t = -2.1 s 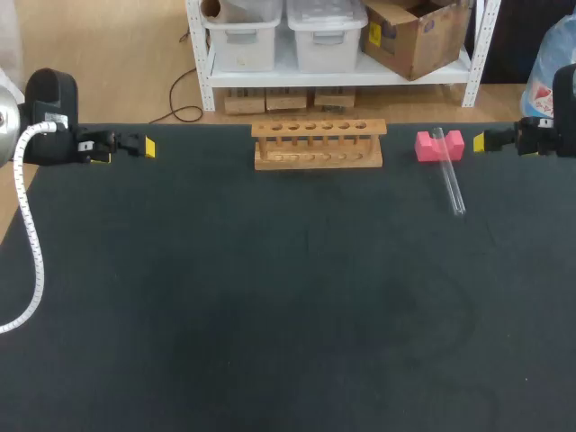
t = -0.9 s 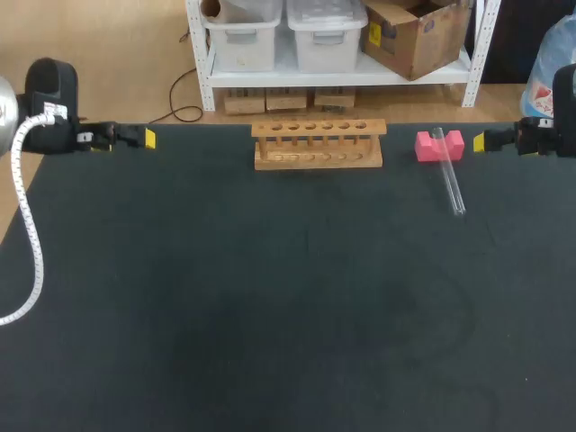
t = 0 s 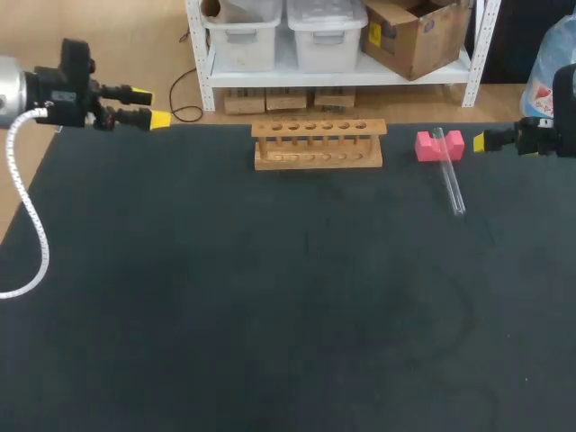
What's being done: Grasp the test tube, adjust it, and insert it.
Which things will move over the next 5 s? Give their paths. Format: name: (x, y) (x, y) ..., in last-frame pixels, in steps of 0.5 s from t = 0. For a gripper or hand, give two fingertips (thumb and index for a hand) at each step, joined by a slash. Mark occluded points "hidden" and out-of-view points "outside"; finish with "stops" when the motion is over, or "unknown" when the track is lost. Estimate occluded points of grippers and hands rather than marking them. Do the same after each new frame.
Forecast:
robot's left gripper: (152, 100)/(168, 119) (179, 103)/(188, 123) (185, 101)/(192, 120) stops
robot's right gripper: (478, 147)/(520, 149) (478, 147)/(520, 149) (478, 147)/(520, 149) (478, 147)/(520, 150) (481, 137)/(525, 136) (461, 154)/(508, 150) (438, 151)/(488, 145) (429, 162)/(479, 157) (425, 170)/(475, 169) (428, 173)/(476, 172) (439, 172)/(464, 171)

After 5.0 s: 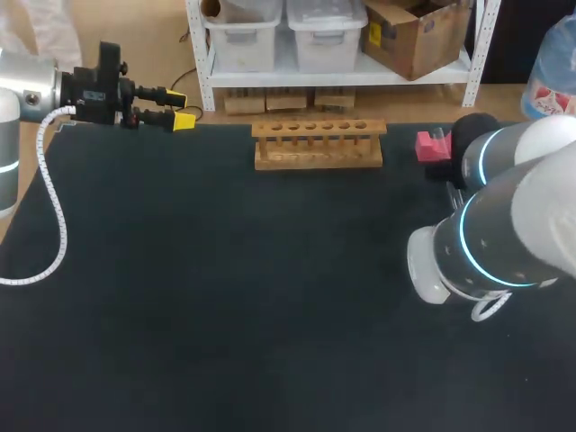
clear glass test tube: (448, 171) (448, 171) (448, 171) (450, 171) (448, 164) (434, 144) (408, 126) (383, 123) (364, 129) (354, 135) (346, 141)
robot's right gripper: (439, 172)/(464, 171) (440, 174)/(461, 172) (444, 175)/(456, 174) (445, 175)/(455, 174) (447, 167)/(457, 167) (430, 150)/(441, 150) (404, 126)/(416, 126) (378, 125)/(390, 125) (352, 138)/(364, 138) (345, 143)/(356, 142) (342, 146)/(353, 145)

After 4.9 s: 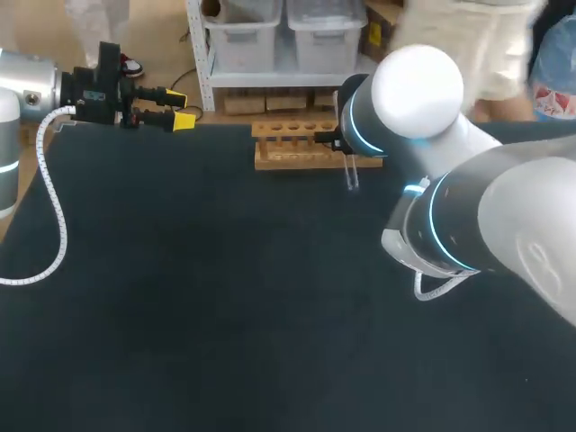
clear glass test tube: (346, 140) (346, 142) (348, 136) (345, 137) (344, 139) (348, 128) (356, 110) (368, 89) (376, 92) (381, 95) (381, 95)
robot's right gripper: (342, 145)/(353, 145) (343, 148)/(354, 147) (345, 139)/(356, 139) (342, 144)/(353, 143) (341, 147)/(351, 146) (341, 141)/(351, 141) (351, 118)/(362, 117) (363, 94)/(375, 93) (371, 101)/(383, 100) (375, 104)/(387, 102) (375, 104)/(386, 102)

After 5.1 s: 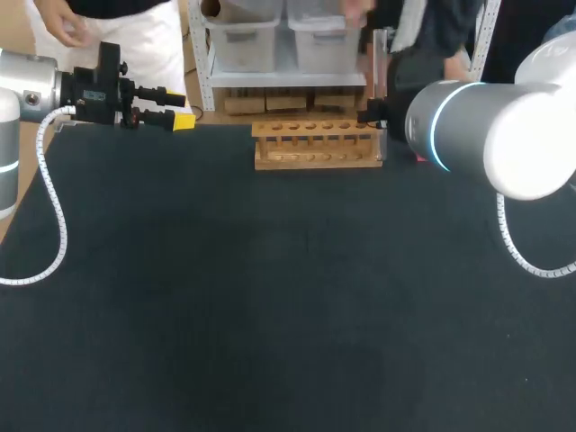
clear glass test tube: (381, 95) (381, 96) (380, 97) (379, 100) (379, 100) (377, 106) (356, 122) (348, 134) (347, 139) (346, 143) (345, 144)
hand on the left: (85, 32)/(85, 45) (83, 43)/(81, 54) (83, 52)/(78, 62) (86, 54)/(80, 63) (83, 56)/(78, 65) (58, 51)/(46, 61) outside outside outside outside outside
hand on the right: (349, 24)/(359, 26) (365, 34)/(375, 33) (376, 43)/(386, 39) (355, 49)/(365, 46) (292, 58)/(302, 60) (226, 61)/(236, 63) (121, 38)/(134, 43) (83, 15)/(92, 24) outside outside outside
robot's right gripper: (375, 104)/(386, 102) (375, 104)/(387, 103) (375, 105)/(387, 104) (375, 105)/(386, 104) (375, 105)/(386, 103) (375, 106)/(387, 105) (352, 124)/(363, 123) (345, 140)/(356, 139) (343, 142)/(354, 142) (342, 145)/(353, 145) (341, 151)/(352, 151)

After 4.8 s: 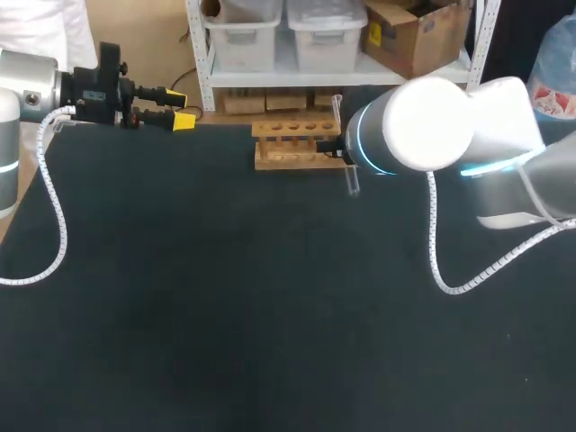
clear glass test tube: (346, 146) (345, 140) (345, 137) (344, 139) (342, 140) (341, 138) (346, 116) (360, 91) (368, 91) (370, 89) (364, 82)
robot's right gripper: (342, 150)/(353, 149) (341, 153)/(352, 152) (342, 140)/(352, 140) (340, 145)/(350, 144) (338, 149)/(348, 148) (336, 143)/(346, 142) (344, 120)/(355, 119) (355, 99)/(367, 97) (367, 100)/(379, 99) (367, 101)/(380, 100) (370, 92)/(382, 91)

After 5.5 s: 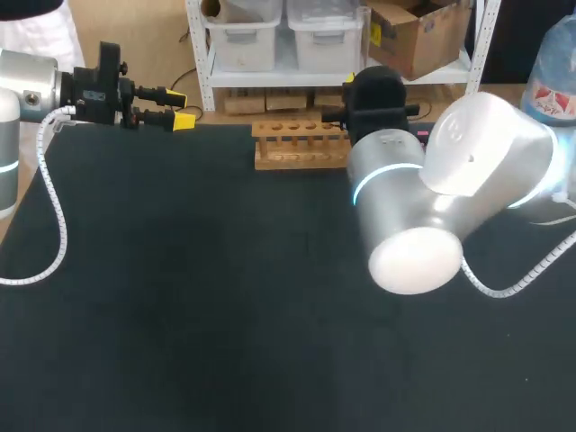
clear glass test tube: (357, 75) (347, 66) (347, 71) (347, 75) (347, 80) (347, 83) (346, 89) (344, 97) (343, 102) (343, 107) (344, 109)
robot's right gripper: (355, 77)/(367, 76) (345, 68)/(357, 68) (338, 74)/(350, 73) (340, 77)/(352, 77) (343, 80)/(355, 80) (344, 82)/(356, 82) (342, 89)/(354, 89) (340, 99)/(351, 99) (338, 106)/(349, 107) (337, 111)/(348, 111) (338, 113)/(349, 113)

